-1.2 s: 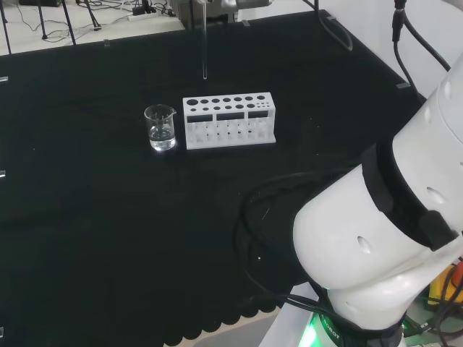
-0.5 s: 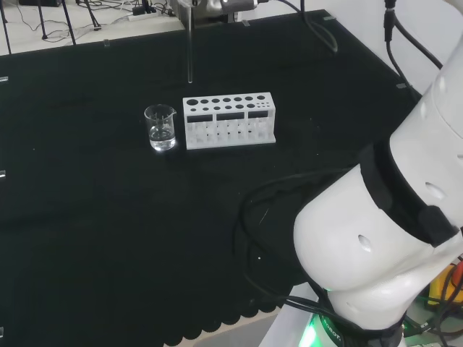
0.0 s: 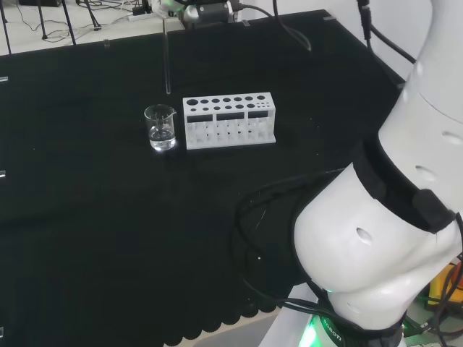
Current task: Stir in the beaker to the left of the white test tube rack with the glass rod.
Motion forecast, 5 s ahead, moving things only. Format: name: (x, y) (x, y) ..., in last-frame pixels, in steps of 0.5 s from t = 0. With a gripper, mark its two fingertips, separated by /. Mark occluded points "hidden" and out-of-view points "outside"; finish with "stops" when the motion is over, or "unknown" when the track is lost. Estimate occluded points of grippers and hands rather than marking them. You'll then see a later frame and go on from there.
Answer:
glass rod: (166, 50) (152, 57) (153, 73) (155, 88) (158, 98) (152, 98) (158, 91) (165, 91) (160, 96) (151, 98) (149, 99)
robot gripper: (160, 16)/(168, 15) (146, 24)/(155, 23) (146, 40)/(155, 40) (149, 57)/(157, 56) (151, 67)/(159, 67) (145, 67)/(153, 66) (151, 60)/(160, 60) (159, 59)/(168, 59) (152, 65)/(161, 64) (143, 67)/(152, 66) (141, 68)/(150, 67)

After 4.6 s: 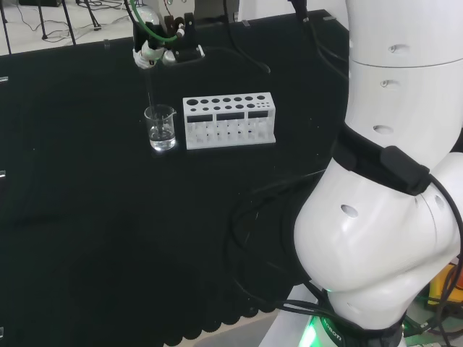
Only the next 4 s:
glass rod: (150, 98) (149, 99) (149, 101) (150, 99) (158, 96) (163, 98) (153, 99) (157, 97) (161, 95)
robot gripper: (142, 67)/(150, 66) (141, 68)/(149, 68) (140, 70)/(148, 70) (141, 68)/(150, 68) (151, 64)/(160, 64) (157, 67)/(166, 66) (145, 68)/(154, 67) (149, 66)/(157, 65) (154, 64)/(163, 63)

